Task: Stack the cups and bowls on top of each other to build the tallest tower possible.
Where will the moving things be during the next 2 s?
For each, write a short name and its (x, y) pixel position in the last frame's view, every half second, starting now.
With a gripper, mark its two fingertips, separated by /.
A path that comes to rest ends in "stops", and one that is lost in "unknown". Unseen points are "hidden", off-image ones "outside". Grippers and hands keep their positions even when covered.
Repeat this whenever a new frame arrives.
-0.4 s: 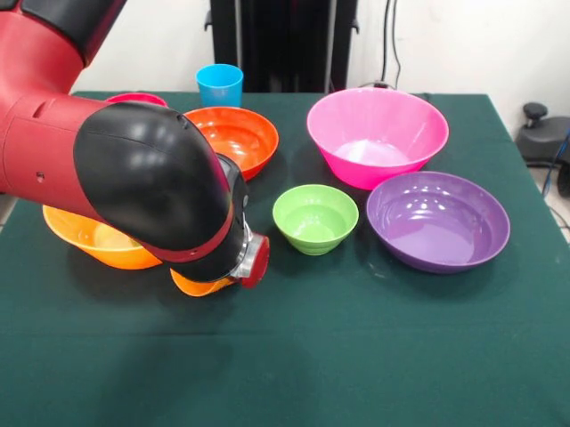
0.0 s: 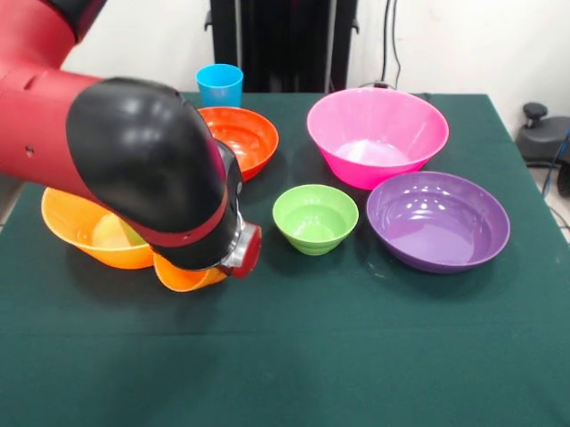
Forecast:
orange cup: (192, 259) (177, 250) (164, 276) (144, 202) (91, 117)
gripper: (227, 274)/(227, 274) (213, 267)/(213, 267) (202, 295)/(202, 295) (190, 247)/(190, 247) (134, 139)/(134, 139)

